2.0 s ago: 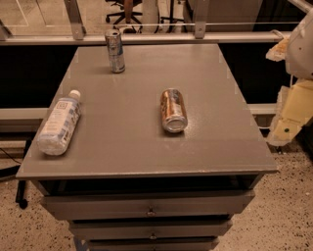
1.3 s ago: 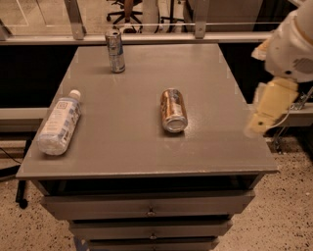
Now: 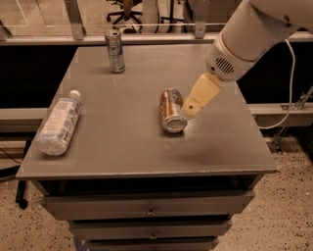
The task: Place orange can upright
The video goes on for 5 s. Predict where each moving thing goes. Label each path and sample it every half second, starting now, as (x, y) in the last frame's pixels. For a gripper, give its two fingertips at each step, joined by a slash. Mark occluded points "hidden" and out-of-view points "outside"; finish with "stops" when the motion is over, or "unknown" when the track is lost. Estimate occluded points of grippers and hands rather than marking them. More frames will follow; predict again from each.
orange can: (174, 110) (174, 110) (174, 110) (174, 110) (174, 110) (174, 110) (174, 110) (174, 110) (174, 110) (174, 108) (178, 100)
robot gripper: (185, 116)/(211, 53) (173, 108)/(207, 54) (162, 100)/(202, 55) (144, 94)/(199, 62) (133, 92)/(198, 70) (137, 94)/(206, 82) (138, 97)/(208, 94) (138, 99)/(203, 101) (141, 102)/(196, 105) (158, 104)/(188, 102) (162, 94)/(192, 91)

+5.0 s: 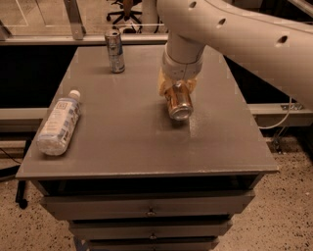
orange can: (178, 100) (185, 74) (187, 56) (184, 53) (176, 54) (169, 54) (168, 53) (166, 60) (163, 66) (162, 72) (162, 77)
robot gripper: (162, 94)/(192, 91) (168, 68)/(195, 63) (170, 47)/(193, 42) (169, 44)/(184, 35) (162, 44)/(174, 34) (155, 46)/(166, 35) (155, 44)/(166, 34) (154, 52)/(166, 42) (152, 62)/(165, 48) (151, 69)/(164, 55) (151, 76)/(166, 58)

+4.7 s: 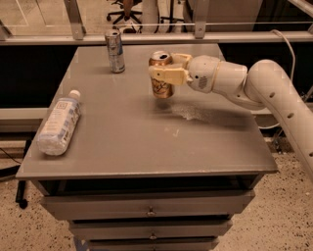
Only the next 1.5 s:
orange can: (162, 75) (163, 78) (164, 82) (164, 85)
robot gripper: (150, 72)/(163, 57) (151, 78)/(168, 59) (151, 85)/(172, 61) (152, 89)/(175, 62)

